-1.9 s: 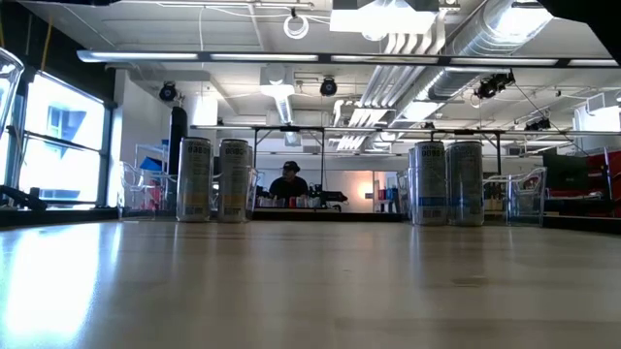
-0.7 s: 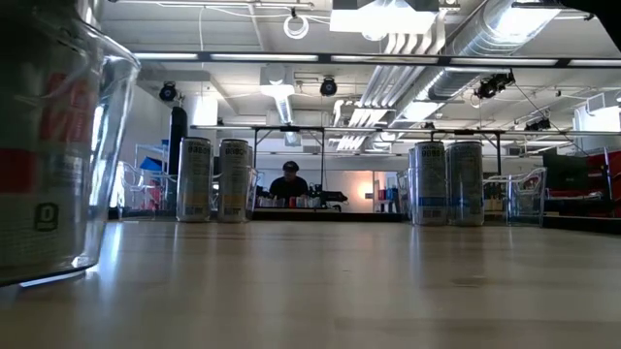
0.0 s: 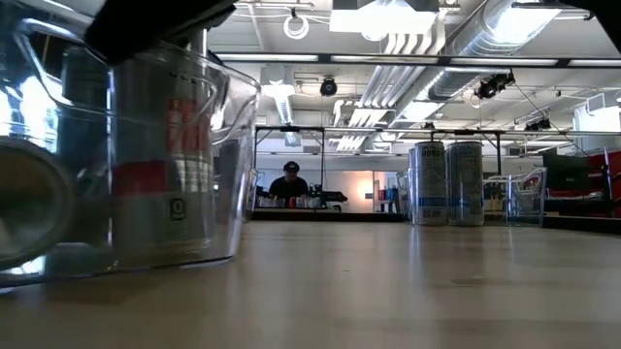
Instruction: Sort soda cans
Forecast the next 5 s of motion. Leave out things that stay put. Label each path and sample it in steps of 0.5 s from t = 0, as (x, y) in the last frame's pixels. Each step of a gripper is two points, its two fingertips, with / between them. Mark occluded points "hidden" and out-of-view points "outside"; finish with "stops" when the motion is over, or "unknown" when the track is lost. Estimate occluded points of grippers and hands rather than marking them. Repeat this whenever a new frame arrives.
clear plastic bin: (118, 150) (131, 150) stops
Celsius Peach Vibe can: (161, 126) (187, 126) (183, 126) (172, 124) stops
silver soda can: (21, 203) (47, 204) (47, 204) (47, 204) (47, 204) (48, 204) (44, 204) (38, 204) (37, 204) (43, 204) (49, 204)
white and red Celsius can: hidden hidden hidden hidden hidden hidden hidden hidden (131, 139) (139, 141) (147, 142)
white Celsius can with small print: (87, 147) (123, 150) (123, 150) (123, 150) (123, 150) (123, 150) (122, 150) (121, 150) (122, 150) (127, 151) (132, 151)
robot's left gripper: outside outside outside outside outside outside outside outside (37, 67)/(16, 35) (113, 125)/(115, 123) (9, 91)/(8, 91)
robot's right gripper: (133, 93)/(133, 94) (167, 110)/(167, 111) (153, 97)/(152, 102) (183, 40)/(176, 70) outside (233, 38)/(236, 41) (182, 49)/(184, 52) (138, 16)/(140, 20) outside outside outside

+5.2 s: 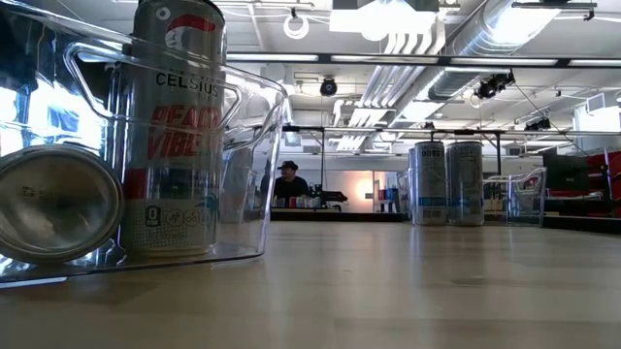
clear plastic bin: (134, 150) (134, 150) (135, 150) (142, 150) (142, 150) (146, 151) stops
Celsius Peach Vibe can: (175, 124) (175, 124) (178, 124) (193, 125) (195, 125) (203, 126) (211, 127) stops
silver soda can: (51, 204) (51, 204) (54, 204) (64, 205) (65, 205) (72, 205) (80, 205) (84, 205) (82, 205) (85, 205) (88, 204)
white and red Celsius can: (150, 142) (150, 142) (154, 143) (169, 143) (171, 144) (181, 144) (191, 144) stops
white Celsius can with small print: (134, 151) (134, 151) (139, 151) (157, 152) (158, 152) (162, 153) stops
robot's left gripper: (39, 88)/(39, 87) (46, 45)/outside (97, 126)/(21, 119) (117, 143)/(49, 150) (93, 101)/(27, 89) (104, 170)/(57, 167) (102, 167)/(64, 156) (85, 139)/(69, 124) (104, 180)/(88, 170) (106, 166)/(70, 152) (92, 175)/(60, 166)

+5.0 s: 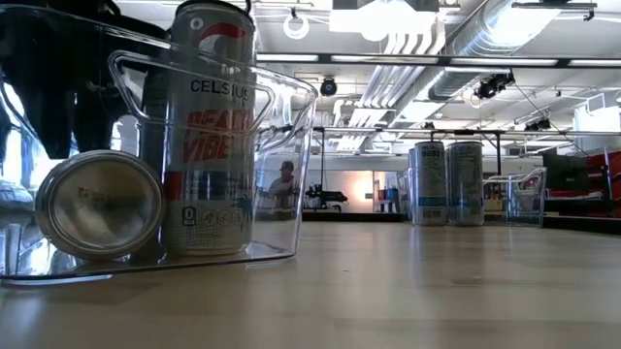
clear plastic bin: (149, 151) (156, 152) (156, 152) (160, 153) (165, 153) (168, 153) (163, 153) (156, 153) (155, 153) (155, 153) (162, 154)
Celsius Peach Vibe can: (211, 127) (219, 128) (219, 128) (223, 128) (227, 129) (237, 129) (247, 129) stops
silver soda can: (87, 205) (94, 202) (101, 205) (107, 206) (114, 206) (117, 206) (117, 205) (112, 205) (108, 205) (107, 205) (117, 205)
white and red Celsius can: (191, 144) (199, 145) (200, 145) (201, 145) (203, 145) (197, 146) (187, 146) (196, 145) (215, 145) stops
white Celsius can with small print: (166, 153) (181, 154) stops
robot's left gripper: (92, 172)/(57, 163) (112, 193)/(84, 186) (113, 173)/(76, 166) (123, 197)/(93, 195) (127, 151)/(91, 147) (130, 194)/(96, 197) (136, 176)/(77, 177) (153, 156)/(101, 160) (135, 109)/(91, 110) (98, 78)/(31, 67) (147, 166)/(96, 169)

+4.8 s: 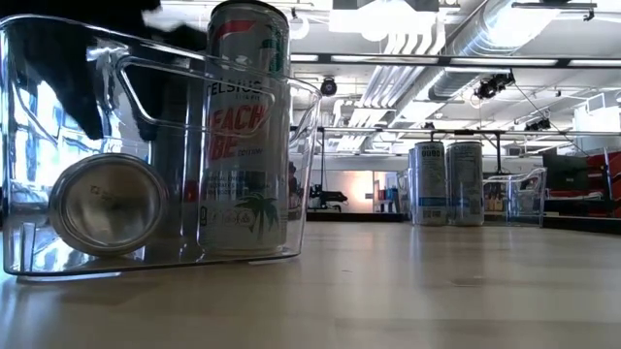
clear plastic bin: (155, 153) (177, 156) stops
Celsius Peach Vibe can: (245, 128) (258, 132) stops
silver soda can: (107, 205) (139, 207) (144, 207) (146, 207) (146, 207) (146, 207) (146, 207) (148, 207) (151, 207) (156, 207) (158, 206)
white and red Celsius can: (215, 145) (228, 147) (234, 147) stops
white Celsius can with small print: (177, 156) (190, 157) (191, 157) stops
robot's left gripper: (154, 138)/(107, 140) (154, 175)/(76, 180) (163, 120)/(88, 118) (139, 107)/(84, 97) (199, 56)/(182, 41) (206, 104)/(186, 97) (206, 95)/(182, 85) (218, 93)/(203, 85) (196, 124)/(177, 117) (216, 121)/(199, 111) (209, 120)/(199, 121)

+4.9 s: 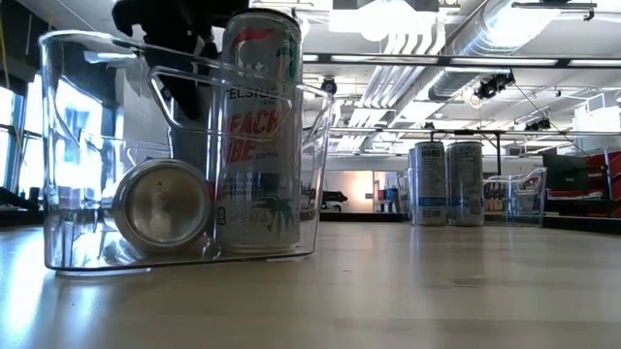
robot's left gripper: (209, 120)/(199, 120) (205, 121)/(191, 122) (208, 63)/(198, 55) (161, 31)/(158, 19) (166, 57)/(159, 56) (147, 45)/(147, 30) (153, 82)/(158, 70) (163, 83)/(172, 74) (168, 78)/(178, 68) stops
robot's right gripper: outside outside outside outside (215, 1)/(226, 32) outside/(212, 36) (203, 50)/(214, 76) (219, 65)/(235, 87) (227, 85)/(241, 103) (224, 79)/(235, 93) (210, 76)/(223, 85)

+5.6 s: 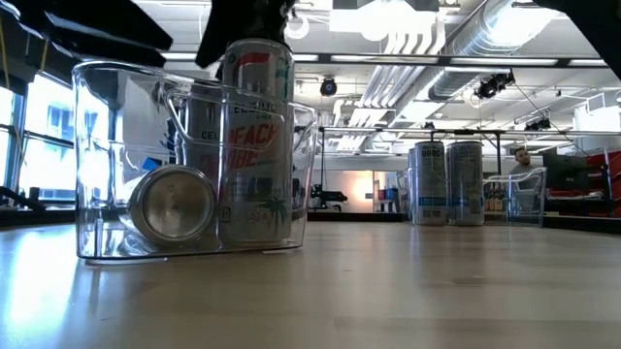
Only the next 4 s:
clear plastic bin: (190, 166) (190, 166) (190, 166) (190, 166) (190, 166) (190, 166) (191, 167) (201, 167) (212, 169)
Celsius Peach Vibe can: (257, 141) (257, 141) (257, 141) (257, 141) (260, 141) (263, 142) (266, 142) (273, 142) (281, 145)
silver soda can: (169, 207) (169, 207) (169, 207) (169, 207) (173, 206) (177, 206) (182, 205) (191, 204) (198, 205)
white and red Celsius can: (213, 157) (213, 157) (213, 157) (213, 157) (221, 157) (230, 157) (237, 157) stops
white Celsius can with small print: (198, 166) (198, 166) (198, 166) (200, 166) (206, 166) (212, 166) (217, 167) hidden hidden
robot's left gripper: (168, 62)/(174, 47) (133, 46)/(125, 22) (135, 138)/(86, 146) (174, 161)/(124, 166) (177, 175)/(134, 182) (182, 205)/(127, 216) (180, 210)/(138, 220) (186, 213)/(127, 225) (184, 218)/(137, 228)
robot's right gripper: (203, 63)/(221, 77) outside outside outside outside outside outside outside outside

